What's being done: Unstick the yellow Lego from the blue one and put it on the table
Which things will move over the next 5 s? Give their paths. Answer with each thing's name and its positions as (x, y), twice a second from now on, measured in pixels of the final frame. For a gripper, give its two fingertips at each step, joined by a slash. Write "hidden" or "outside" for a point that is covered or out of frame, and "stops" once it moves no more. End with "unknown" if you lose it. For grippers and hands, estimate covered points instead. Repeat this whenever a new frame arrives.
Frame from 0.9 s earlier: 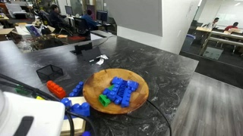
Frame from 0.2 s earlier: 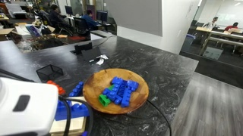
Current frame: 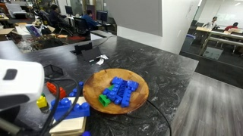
black robot gripper: outside outside outside outside (29, 105)/(9, 102) (24, 103)/(7, 102) (16, 100)/(2, 103) (11, 99)/(0, 105) (9, 100)/(0, 107) (12, 100)/(0, 108) (13, 99)/(0, 107)

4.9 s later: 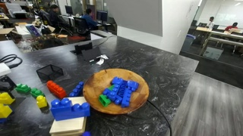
yellow Lego block: (3, 111) (3, 111) (3, 111) (2, 111) (3, 110) (3, 109) (4, 103) (4, 96) (5, 109) (4, 123) (3, 126)
black robot gripper: (13, 99)/(0, 107) (11, 101)/(0, 108) (8, 104)/(0, 109) (5, 106)/(0, 109) (6, 106)/(0, 109) (6, 105)/(0, 108) (7, 98)/(0, 101) (7, 91)/(0, 94) (8, 105)/(0, 108) (7, 119)/(0, 122) (2, 122)/(2, 128)

